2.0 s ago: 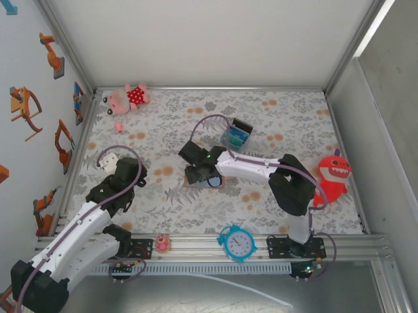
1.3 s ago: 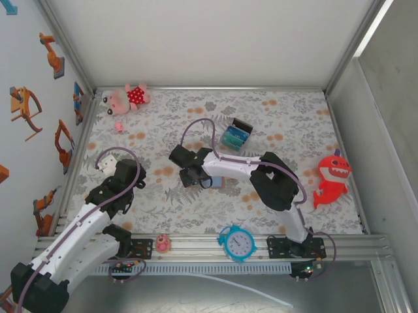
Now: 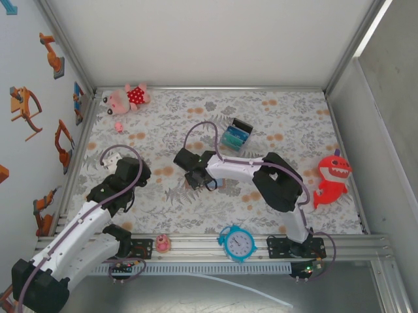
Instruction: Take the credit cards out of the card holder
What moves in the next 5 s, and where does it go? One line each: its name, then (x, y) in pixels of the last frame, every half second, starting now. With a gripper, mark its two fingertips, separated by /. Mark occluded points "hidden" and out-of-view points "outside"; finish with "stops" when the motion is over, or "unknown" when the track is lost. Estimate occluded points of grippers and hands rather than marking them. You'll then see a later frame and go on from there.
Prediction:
robot's left gripper: (118, 178)/(139, 166) (127, 174)/(150, 164) (150, 170)/(173, 165) (172, 171)/(195, 172) (171, 175)/(193, 177) stops
robot's right gripper: (198, 181)/(201, 180) (208, 179)/(212, 177) (221, 174)/(227, 172) (225, 168)/(229, 167) (211, 171)/(214, 170) (204, 176)/(207, 176) (206, 177)/(208, 177) (204, 178)/(206, 178) (202, 177)/(203, 177) (204, 176)/(204, 176) (209, 177)/(209, 177)

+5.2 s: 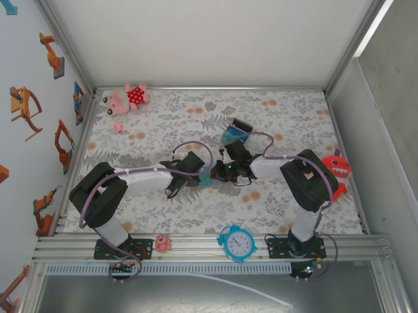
robot's right gripper: (211, 177)/(211, 177) (212, 175)/(212, 175) (211, 173)/(213, 174) (211, 175)/(213, 176) (208, 177)/(211, 178) (205, 176)/(206, 177) (204, 175)/(204, 175) (204, 174)/(204, 174) (208, 171)/(208, 171) (205, 170)/(206, 170) (203, 171)/(205, 171)

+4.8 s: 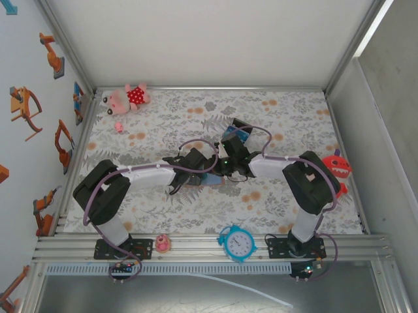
teal credit card: (203, 173) (206, 170) (210, 166) (215, 158) (227, 136) (229, 138) (231, 138) stops
robot's left gripper: (173, 171)/(195, 176) (174, 172)/(195, 176) (174, 171)/(196, 175) (172, 168)/(194, 171) (160, 167)/(183, 167) (155, 165)/(178, 164) (154, 165)/(178, 164) (152, 165)/(176, 163) (149, 163)/(173, 161) (143, 164)/(166, 158) (125, 171)/(147, 159)
robot's right gripper: (203, 170)/(205, 170) (203, 172)/(204, 172) (209, 170)/(209, 170) (217, 159)/(217, 159) (233, 137)/(233, 137) (236, 139)/(236, 139) (235, 136)/(235, 136) (233, 138)/(233, 138) (234, 139)/(236, 137) (236, 139)/(241, 138) (215, 166)/(224, 163)

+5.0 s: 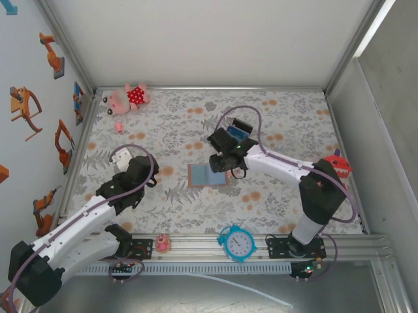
robot's left gripper: (125, 170)/(147, 159) (113, 183)/(133, 168) (113, 184)/(134, 169) (114, 184)/(134, 170) (115, 183)/(136, 169) (126, 177)/(147, 166) (131, 169)/(153, 160) (148, 162)/(171, 159) (159, 171)/(182, 171) (165, 176)/(188, 177) (168, 179)/(189, 179)
robot's right gripper: (215, 165)/(224, 162) (195, 177)/(208, 173) (190, 179)/(204, 174) (192, 182)/(204, 177) (198, 180)/(205, 178) (199, 182)/(203, 180) (203, 179)/(209, 175) (214, 179)/(221, 176) (228, 174)/(234, 174) (217, 170)/(218, 170) (209, 176)/(210, 176)

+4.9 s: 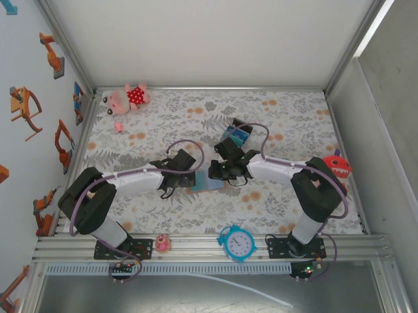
teal credit card: (198, 181) (198, 180) (198, 180) (197, 180) (198, 179) (201, 178) (203, 177) (205, 176) (207, 176) (210, 172) (220, 156)
robot's right gripper: (210, 175)/(211, 175) (204, 178)/(207, 179) (200, 179)/(203, 179) (199, 179)/(201, 179) (199, 178)/(199, 178) (202, 177)/(202, 177) (207, 176)/(207, 176) (210, 174)/(210, 174) (207, 175)/(209, 175) (212, 172)/(212, 172) (222, 152)/(222, 152)

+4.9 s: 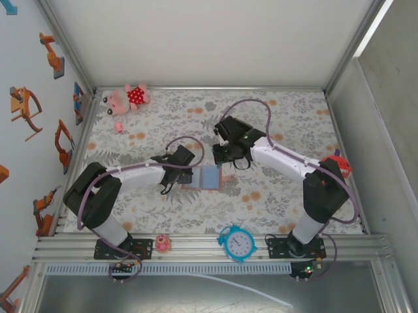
teal credit card: (219, 159) (227, 144) (230, 139) stops
robot's left gripper: (164, 174)/(185, 175) (162, 167)/(185, 169) (158, 163)/(181, 164) (148, 164)/(172, 162) (144, 164)/(167, 160) (141, 164)/(165, 160) (141, 165)/(165, 160) (140, 165)/(164, 161) (136, 164)/(159, 159) (123, 161)/(148, 156) (110, 155)/(136, 151)
robot's right gripper: (218, 156)/(218, 156) (232, 135)/(232, 135) (234, 135)/(234, 135) (235, 137)/(235, 137) (234, 139)/(234, 139) (233, 140)/(233, 140) (234, 142)/(235, 140) (235, 140)/(238, 137) (243, 141)/(251, 136) (259, 148)/(284, 141) (276, 149)/(301, 148)

